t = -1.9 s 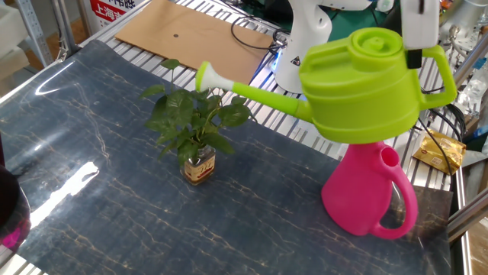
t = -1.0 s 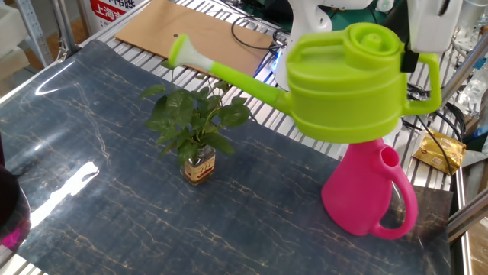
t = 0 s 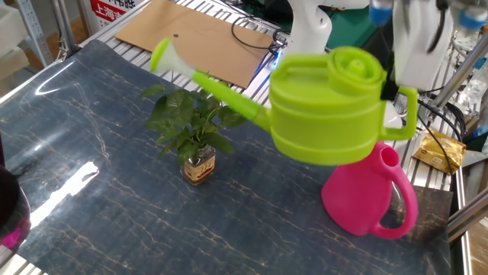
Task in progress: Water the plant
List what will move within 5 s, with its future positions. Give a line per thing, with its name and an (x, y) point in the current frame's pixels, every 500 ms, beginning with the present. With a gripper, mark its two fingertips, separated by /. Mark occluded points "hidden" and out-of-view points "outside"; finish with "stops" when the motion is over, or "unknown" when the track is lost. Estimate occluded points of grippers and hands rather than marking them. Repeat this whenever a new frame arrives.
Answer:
green watering can: (311, 103) (308, 113) (301, 125) (284, 150) (267, 175) (259, 186) (255, 189) (255, 190) (256, 189) (257, 197) (255, 202)
gripper: (385, 92)/(385, 99) (382, 98)/(382, 107) (376, 110)/(377, 119) (363, 125)/(367, 134) (338, 145)/(343, 153) (325, 156)/(330, 165) (320, 159)/(325, 167) (320, 158)/(324, 167) (321, 158)/(326, 166) (320, 161)/(326, 170) (317, 166)/(323, 174)

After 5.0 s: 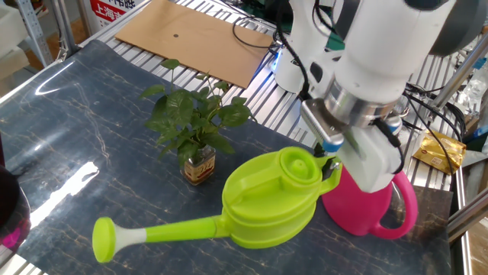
green watering can: (255, 202) (249, 218) (247, 231) (247, 235) (246, 239) (246, 243) (246, 247) (244, 251) stops
gripper: (317, 166)/(323, 174) (308, 182)/(313, 190) (303, 194)/(308, 201) (301, 201)/(306, 208) (298, 205)/(303, 212) (296, 206)/(301, 213) (295, 207)/(301, 214) (295, 207)/(301, 214) (295, 207)/(301, 214) (286, 191)/(313, 221) (289, 171)/(318, 201)

